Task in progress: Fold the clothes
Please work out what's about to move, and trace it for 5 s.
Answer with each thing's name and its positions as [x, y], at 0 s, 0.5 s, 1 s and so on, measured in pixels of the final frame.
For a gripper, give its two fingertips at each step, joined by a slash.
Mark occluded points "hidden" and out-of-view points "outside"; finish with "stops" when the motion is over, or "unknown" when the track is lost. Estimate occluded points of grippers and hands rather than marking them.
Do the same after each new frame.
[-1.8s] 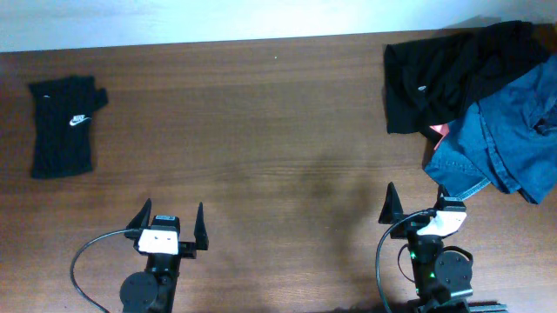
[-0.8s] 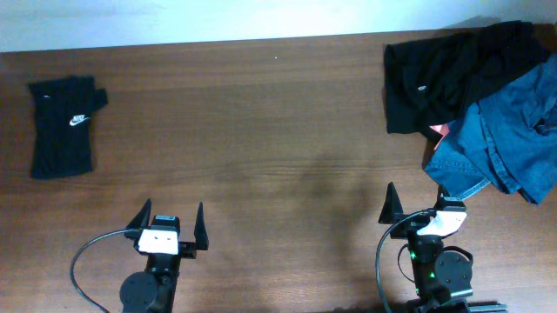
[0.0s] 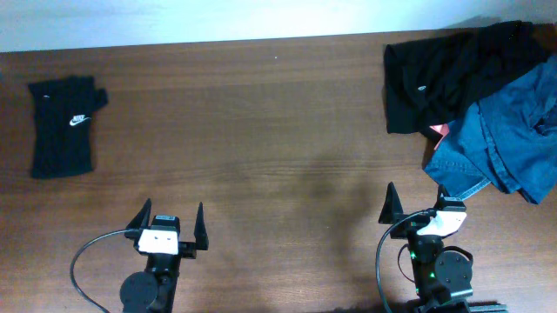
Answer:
robot's right gripper: [394, 185]/[438, 188] [394, 185]/[438, 188] [394, 185]/[438, 188] [394, 185]/[438, 188] [394, 185]/[438, 188] [394, 185]/[438, 188] [394, 185]/[438, 188] [377, 191]/[418, 185] [401, 188]/[451, 173] [412, 109]/[470, 106] [449, 46]/[509, 55]

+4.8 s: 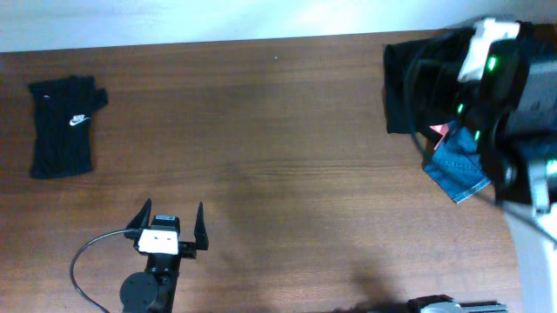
robot's right gripper: [420, 63]/[480, 66] [473, 41]/[527, 55] [476, 50]/[515, 67] [460, 73]/[490, 89] [469, 88]/[478, 94] [475, 92]/[476, 92] [494, 48]/[494, 48] [486, 33]/[486, 33] [456, 65]/[483, 74] [452, 76]/[481, 87] [457, 89]/[458, 89]

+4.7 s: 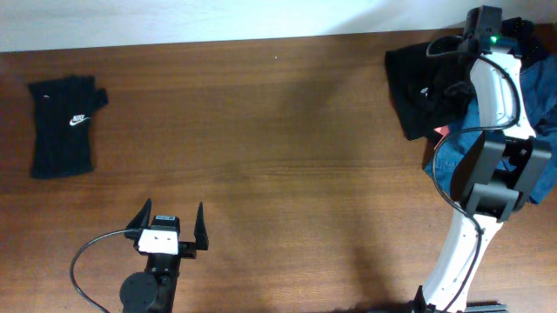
black t-shirt: [454, 78] [438, 78] [422, 78] [320, 120] [273, 129] [283, 116] [288, 109] [280, 118] [280, 117] [284, 114] [285, 116]
robot's left gripper: [150, 199]/[199, 203] [150, 199]/[199, 203] [150, 199]/[199, 203] [150, 199]/[199, 203] [150, 199]/[199, 203] [150, 199]/[199, 203] [150, 199]/[199, 203] [153, 195]/[202, 201] [168, 200]/[217, 219] [185, 178]/[222, 186] [219, 173]/[244, 180]
robot's right gripper: [446, 81]/[474, 90] [458, 94]/[458, 94] [440, 33]/[440, 33] [309, 66]/[309, 65] [246, 60]/[246, 60] [261, 1]/[261, 1] [266, 11]/[266, 11] [274, 23]/[274, 23] stops

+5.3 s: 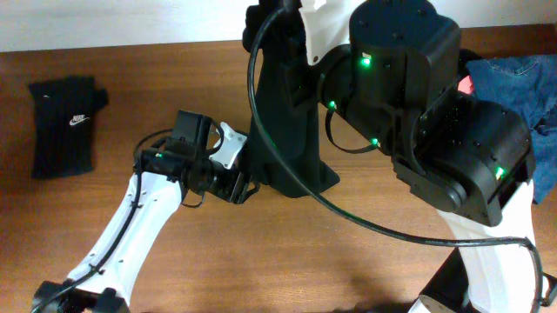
black t-shirt: [285, 116] [284, 116] [284, 116] [284, 116] [282, 116] [278, 116] [272, 125] [304, 128] [298, 126] [266, 138] [221, 148]
robot's left gripper: [237, 175]/[260, 185] [239, 158]/[264, 172] [238, 165]/[261, 178] [241, 162]/[255, 170] [249, 166]/[249, 166] [225, 141]/[225, 141] [193, 129]/[193, 129] [191, 131]/[191, 131] [192, 103]/[192, 103] [177, 82]/[177, 82] [184, 64]/[184, 64]
robot's right gripper: [277, 25]/[277, 25] [270, 27]/[271, 27] [269, 22]/[269, 22] [269, 22]/[269, 22] [269, 22]/[269, 22] [271, 23]/[271, 23] [313, 11]/[314, 11] [418, 9]/[418, 9] [407, 22]/[409, 22] [402, 26]/[455, 32] [386, 63]/[427, 61]

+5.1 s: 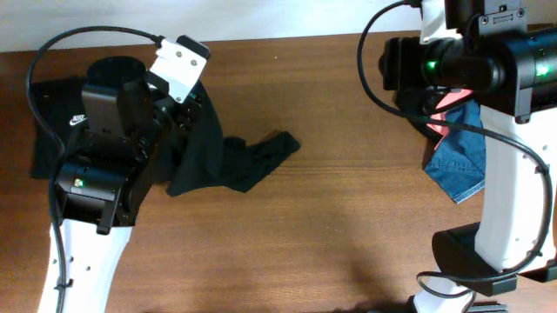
black t-shirt: [211, 150] [216, 144] [225, 126] [236, 117] stops
robot's left gripper: [186, 63]/[186, 63] [205, 54]/[205, 54] [202, 23]/[202, 23] [198, 1]/[198, 1] outside stops
robot's right gripper: [381, 64]/[421, 62] [371, 87]/[372, 87] [318, 127]/[320, 125] [269, 137]/[284, 125] [241, 152]/[258, 144] [228, 162]/[245, 159] [209, 174]/[230, 171] [211, 177]/[238, 174] [216, 167]/[239, 166] [218, 167]/[233, 167] [217, 167]/[234, 167]

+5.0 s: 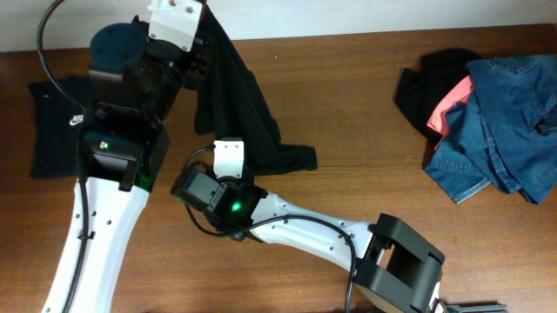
black t-shirt: [238, 115] [238, 115] [238, 115] [246, 114] [264, 113] [282, 112] [285, 108] [280, 103] [281, 94] [281, 95] [276, 105]
robot's left gripper: outside outside outside outside [193, 19]/[193, 19] [167, 26]/[167, 26] [157, 53]/[157, 53] [149, 62]/[149, 62] [124, 33]/[124, 33] [122, 45]/[122, 45] [84, 69]/[84, 69]
robot's right gripper: [217, 167]/[234, 167] [216, 158]/[233, 159] [225, 164]/[225, 164] [242, 160]/[242, 160] [341, 122]/[341, 122] [389, 84]/[389, 84] [402, 62]/[402, 62] [417, 48]/[417, 48] [428, 24]/[428, 24] [446, 24]/[446, 24] [459, 40]/[459, 40]

